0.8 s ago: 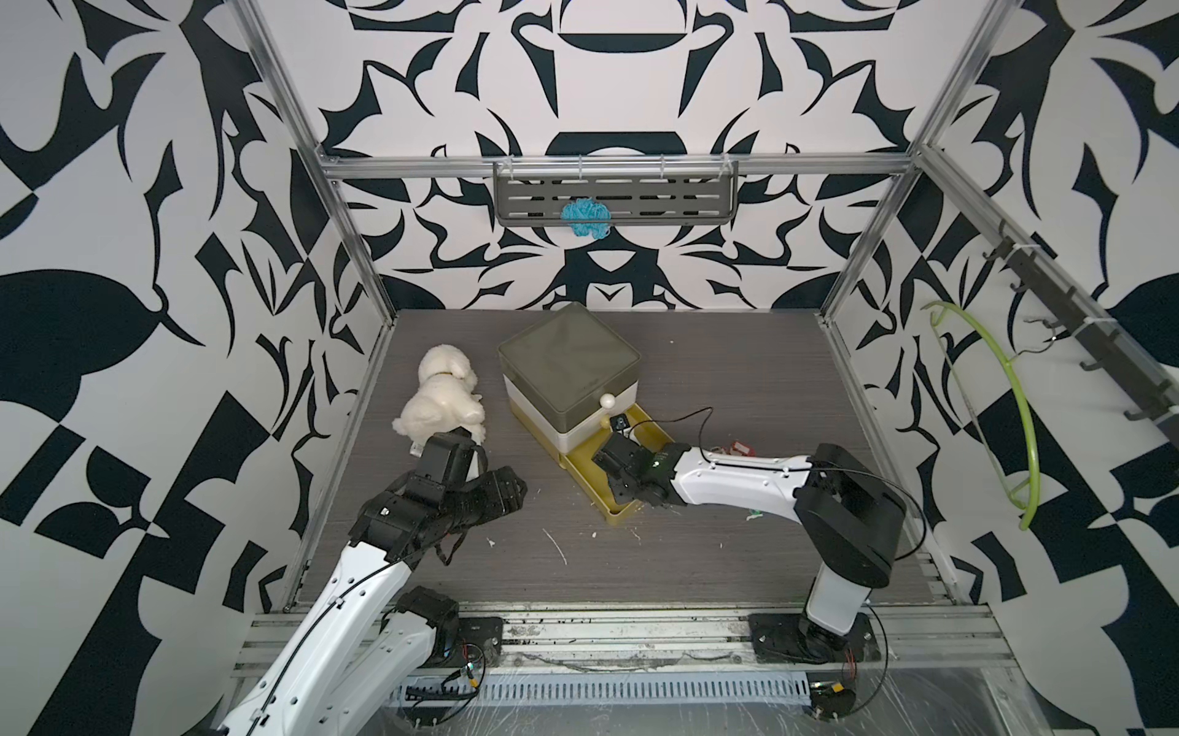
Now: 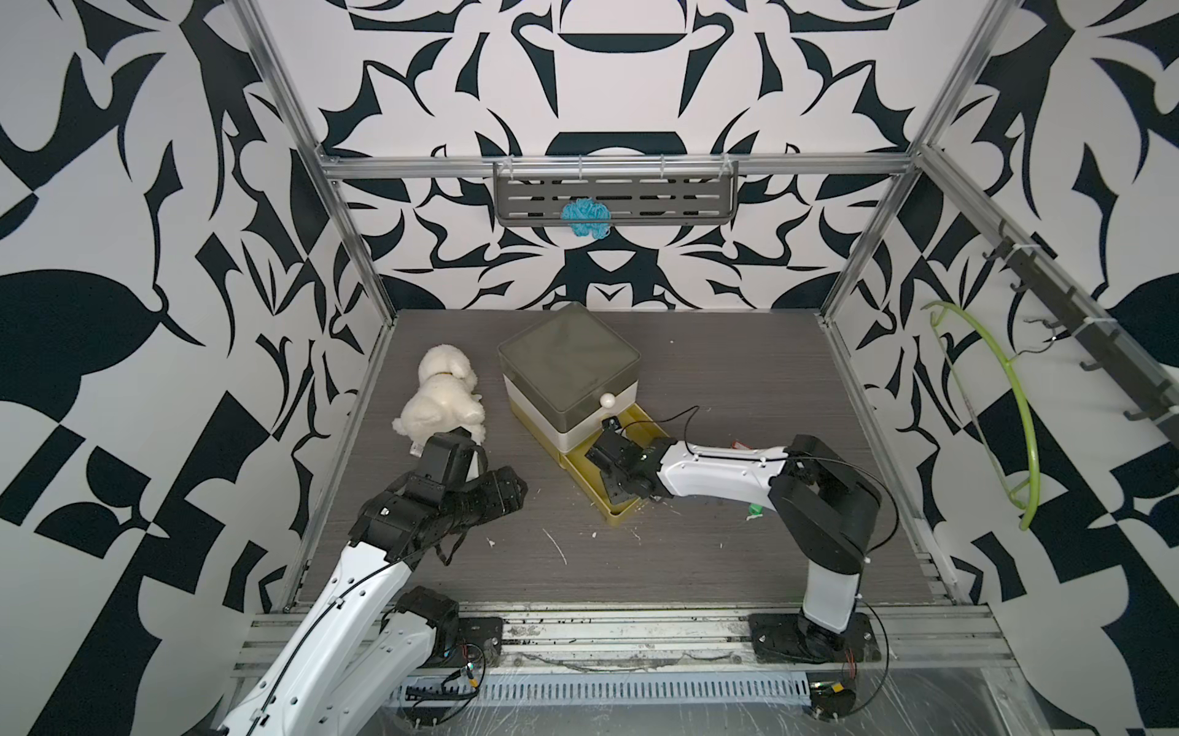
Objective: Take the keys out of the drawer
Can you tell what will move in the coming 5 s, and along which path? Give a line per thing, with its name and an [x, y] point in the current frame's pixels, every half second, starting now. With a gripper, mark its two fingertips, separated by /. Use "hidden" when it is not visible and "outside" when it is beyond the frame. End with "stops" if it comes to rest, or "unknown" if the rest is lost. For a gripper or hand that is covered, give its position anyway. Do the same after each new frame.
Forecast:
key with blue tag: hidden hidden [622, 482] [656, 480] [709, 477] [709, 477] hidden hidden hidden hidden hidden
key with blue tag: hidden hidden hidden hidden hidden [628, 480] hidden hidden hidden [706, 501] [707, 512]
robot's left gripper: [488, 503]/[526, 487] [489, 503]/[526, 488] [492, 504]/[528, 489] [494, 505]/[530, 489] [494, 505]/[530, 489] [493, 506]/[530, 489] [494, 505]/[530, 488] [502, 497]/[537, 481] [508, 494]/[542, 478] [510, 493]/[544, 477] [508, 466]/[543, 448]
robot's right gripper: [620, 479]/[632, 474] [629, 476]/[630, 476] [629, 452]/[637, 450] [623, 475]/[641, 470] [623, 472]/[638, 467] [629, 469]/[630, 468] [632, 445]/[634, 445] [686, 446]/[688, 446] [721, 479]/[722, 480] [710, 483]/[711, 483] [703, 479]/[717, 484]

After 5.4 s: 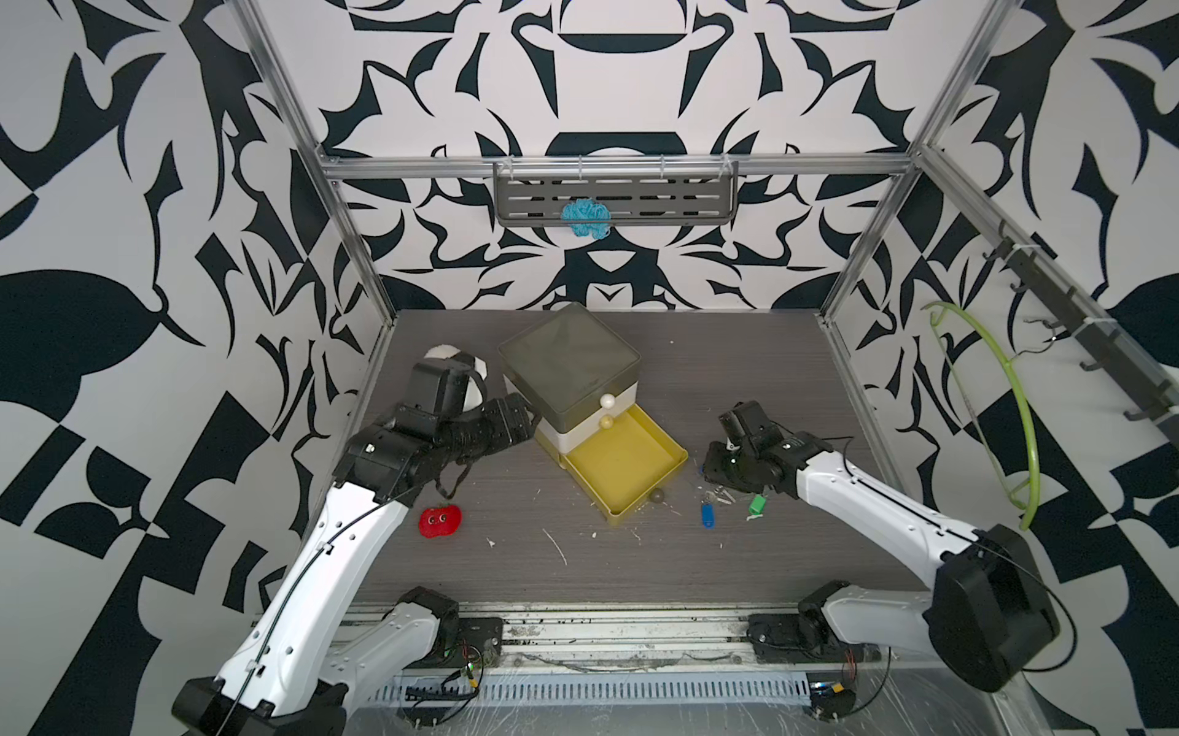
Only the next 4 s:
yellow drawer: [623, 462] [622, 462] [610, 449] [571, 413] stops
robot's left gripper: [501, 431]/[540, 414] [519, 387]/[556, 371] [500, 419]/[537, 402] [482, 467]/[525, 444] [456, 477]/[500, 454] [442, 452]/[493, 440] [416, 452]/[464, 438] [444, 430]/[488, 425] [439, 420]/[483, 414]
robot's right gripper: [704, 468]/[722, 474] [696, 497]/[712, 504] [654, 474]/[667, 481] [610, 428]/[619, 435] [650, 431]/[663, 439] [751, 436]/[769, 438] [758, 436]/[774, 436] [743, 426]/[786, 427] [742, 426]/[785, 427]

